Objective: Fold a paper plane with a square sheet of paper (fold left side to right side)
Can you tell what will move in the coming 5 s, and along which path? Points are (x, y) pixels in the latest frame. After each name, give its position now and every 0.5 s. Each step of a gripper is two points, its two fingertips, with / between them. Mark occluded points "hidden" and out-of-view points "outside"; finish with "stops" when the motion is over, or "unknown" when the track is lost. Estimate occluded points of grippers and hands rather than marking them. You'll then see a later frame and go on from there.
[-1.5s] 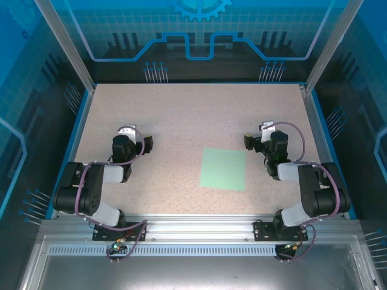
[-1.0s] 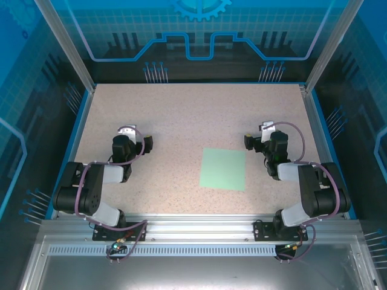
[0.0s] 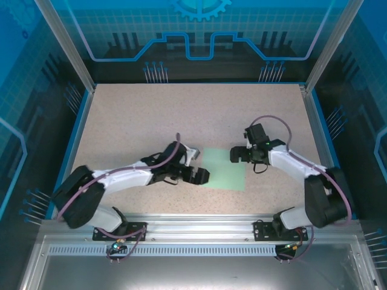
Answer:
light green paper sheet: (223, 169) (222, 168) (221, 167) (219, 167) (224, 153) (217, 137) (214, 134) (213, 139) (206, 152) (205, 154) (211, 153)
robot's left gripper: (192, 173)/(208, 177) (206, 177)/(221, 181) (206, 177)/(222, 181) (203, 173)/(219, 177) (181, 143)/(194, 143) (188, 133)/(195, 138) (195, 136)/(195, 136) (193, 147)/(193, 147) (188, 156)/(188, 155) (187, 155)/(189, 155) (203, 153)/(211, 152)
robot's right gripper: (235, 156)/(255, 157) (228, 156)/(248, 156) (221, 163)/(240, 162) (225, 169)/(230, 169) (223, 153)/(225, 153) (223, 134)/(223, 132) (222, 134)/(225, 130) (233, 142)/(251, 144) (224, 150)/(230, 152) (215, 151)/(221, 154) (215, 151)/(221, 154)

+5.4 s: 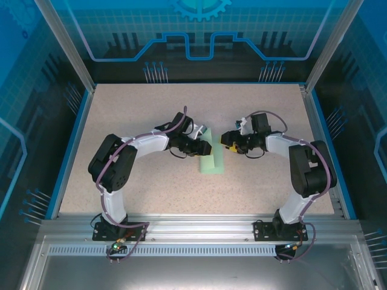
robot's left gripper: (206, 154)/(212, 154) (208, 155)/(211, 154) (198, 149)/(207, 148) (196, 156)/(206, 153) (201, 155)/(210, 153) stops
robot's right gripper: (219, 142)/(226, 147) (211, 146)/(214, 148) (215, 146)/(215, 146) (220, 151)/(220, 151) (220, 153)/(222, 154) (226, 147)/(233, 150) (228, 151)/(235, 154) (228, 152)/(235, 154) (228, 152)/(235, 155) (228, 152)/(235, 155) (225, 152)/(227, 153)

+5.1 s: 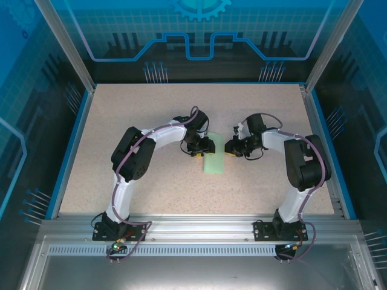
robot's left gripper: (203, 156)/(212, 154) (203, 156)/(212, 154) (203, 156)/(212, 154) (201, 155)/(213, 154) (211, 150)/(218, 148) (207, 159)/(213, 157) (205, 159)/(212, 158) (197, 161)/(204, 158) (209, 153)/(214, 151) (206, 156)/(212, 154) (199, 155)/(205, 152)

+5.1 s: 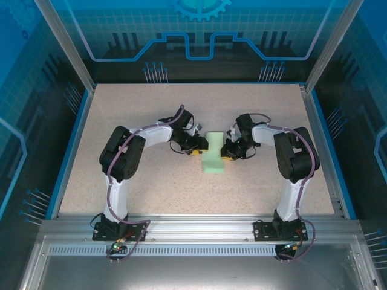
robot's left gripper: (201, 153)/(208, 151) (208, 151)/(214, 149) (208, 152)/(214, 150) (208, 152)/(214, 150) (209, 149)/(216, 146) (208, 147)/(216, 144) (206, 140)/(214, 136) (201, 130)/(209, 126) (205, 145)/(213, 142) (207, 151)/(215, 149) (207, 151)/(215, 149)
robot's right gripper: (221, 158)/(223, 159) (221, 158)/(223, 158) (221, 156)/(222, 156) (217, 160)/(219, 160) (218, 160)/(219, 160) (218, 160)/(220, 161) (218, 160)/(220, 161) (218, 160)/(220, 160) (218, 160)/(219, 160) (218, 159)/(220, 160) (218, 142)/(220, 143)

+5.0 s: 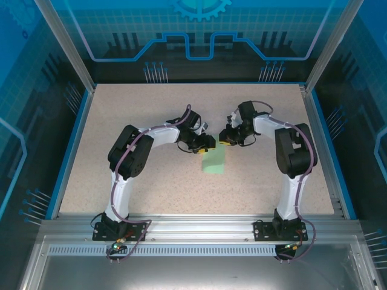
robot's left gripper: (207, 151)/(215, 149) (208, 153)/(216, 150) (209, 158)/(217, 156) (205, 165)/(213, 164) (203, 177)/(210, 177) (202, 160)/(212, 160) (204, 161)/(213, 160) stops
robot's right gripper: (219, 142)/(220, 143) (215, 145)/(217, 146) (215, 145)/(217, 146) (215, 145)/(217, 146) (215, 145)/(217, 146) (218, 133)/(225, 135) (226, 156)/(235, 160) (224, 156)/(234, 160) (218, 160)/(228, 164) (218, 161)/(225, 165) (217, 162)/(224, 166)

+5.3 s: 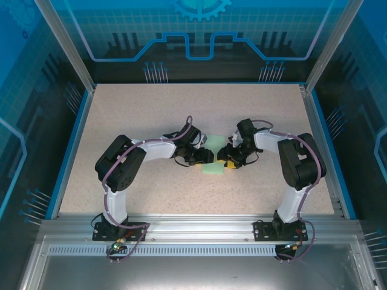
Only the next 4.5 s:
robot's left gripper: (203, 163)/(212, 162) (203, 163)/(212, 162) (203, 163)/(212, 162) (199, 164)/(209, 164) (211, 163)/(224, 171) (211, 164)/(221, 172) (213, 166)/(216, 169) (215, 168)/(216, 169) (213, 164)/(215, 165) (209, 162)/(211, 163)
robot's right gripper: (217, 162)/(224, 166) (215, 160)/(222, 165) (214, 156)/(221, 161) (214, 150)/(220, 155) (213, 147)/(219, 152) (213, 147)/(219, 152) (213, 148)/(220, 153) (215, 139)/(224, 146) (231, 148)/(238, 153) (223, 164)/(225, 165)

